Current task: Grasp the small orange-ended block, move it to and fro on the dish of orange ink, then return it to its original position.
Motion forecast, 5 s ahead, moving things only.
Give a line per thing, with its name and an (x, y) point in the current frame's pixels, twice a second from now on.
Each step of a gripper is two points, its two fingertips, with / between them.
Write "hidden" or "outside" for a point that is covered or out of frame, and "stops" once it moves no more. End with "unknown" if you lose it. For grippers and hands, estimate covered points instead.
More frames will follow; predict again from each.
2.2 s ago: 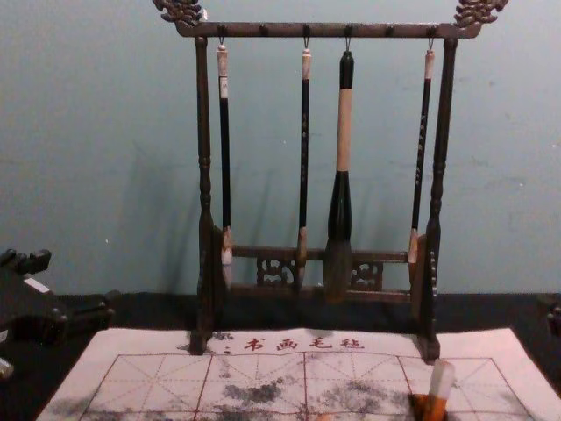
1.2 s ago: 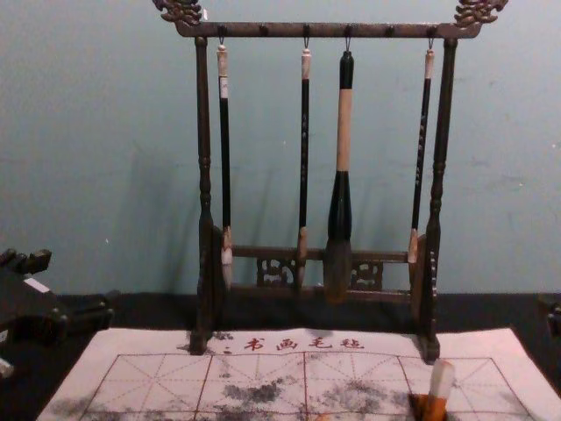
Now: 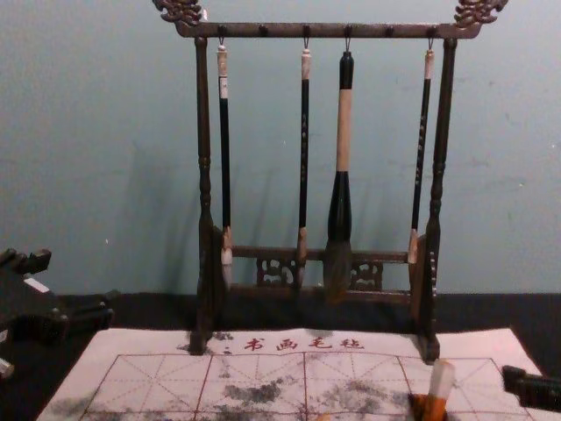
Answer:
small orange-ended block: (437, 396) (437, 396) (437, 396) (437, 396) (437, 396) (437, 396) (437, 396) (437, 397) (435, 392) (432, 346) (406, 290)
right gripper: (508, 379)/(559, 365) (430, 370)/(501, 358) (408, 370)/(469, 366) (394, 370)/(450, 371) (392, 370)/(453, 370) (392, 371)/(458, 369) (403, 370)/(449, 368) (415, 370)/(443, 368) (422, 362)/(442, 360) (422, 310)/(445, 306) (397, 254)/(416, 245)

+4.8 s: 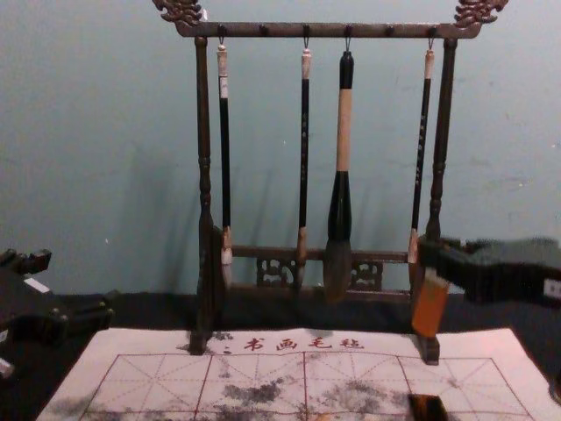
small orange-ended block: (433, 292) (366, 286) (342, 330) (318, 374) (304, 394) (300, 399) (301, 405) (305, 408) (314, 412) (319, 417) (310, 419)
right gripper: (423, 254)/(445, 248) (359, 253)/(373, 241) (332, 298)/(344, 286) (305, 343)/(316, 330) (289, 365)/(300, 351) (284, 371)/(295, 357) (285, 377)/(296, 363) (289, 380)/(300, 366) (299, 384)/(309, 370) (304, 393)/(313, 377) (294, 403)/(304, 386)

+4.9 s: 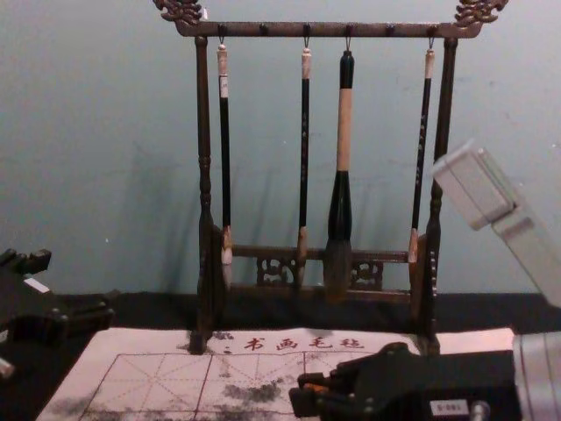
small orange-ended block: (314, 419) (295, 419) (280, 419) (285, 412) (308, 411) (318, 417) (303, 419) (284, 419) (292, 410) (313, 407) (316, 411)
right gripper: (298, 402)/(308, 385) (280, 408)/(289, 391) (263, 397)/(274, 381) (269, 385)/(280, 371) (292, 384)/(302, 370) (303, 393)/(312, 377) (288, 404)/(298, 388) (268, 398)/(279, 383) (275, 383)/(286, 369) (297, 380)/(308, 366) (300, 386)/(310, 371)

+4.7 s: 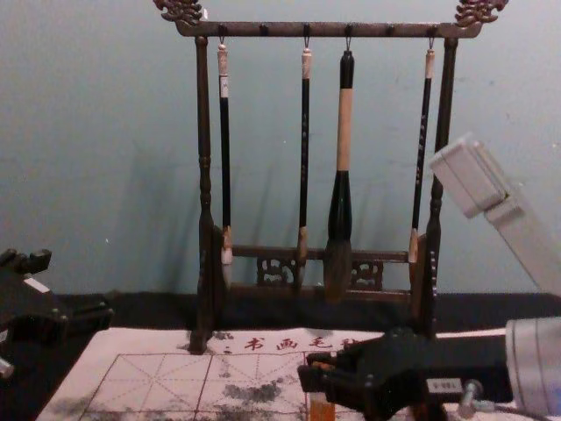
small orange-ended block: (322, 406) (312, 414) (302, 419) (283, 418) (290, 410) (305, 390) (330, 342) (403, 277) (449, 331) (454, 368) (447, 376)
right gripper: (306, 378)/(316, 364) (296, 391)/(306, 375) (287, 403)/(296, 387) (266, 394)/(278, 379) (273, 383)/(285, 369) (290, 359)/(302, 346) (319, 305)/(333, 294) (394, 239)/(412, 231) (439, 290)/(459, 283) (443, 325)/(465, 319) (436, 335)/(457, 328)

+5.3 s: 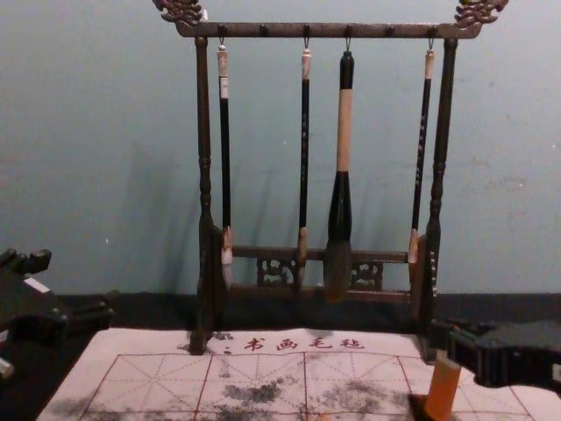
small orange-ended block: (445, 376) (444, 379) (436, 386) (431, 392) (429, 398) stops
right gripper: (435, 335)/(456, 329) (433, 337)/(454, 331) (425, 347)/(446, 341) (419, 357)/(441, 351) (416, 366)/(437, 360) (403, 370)/(443, 357) (401, 362)/(458, 344) (444, 310)/(513, 292) (484, 346)/(558, 319) (481, 390)/(554, 361) (482, 397)/(554, 368)

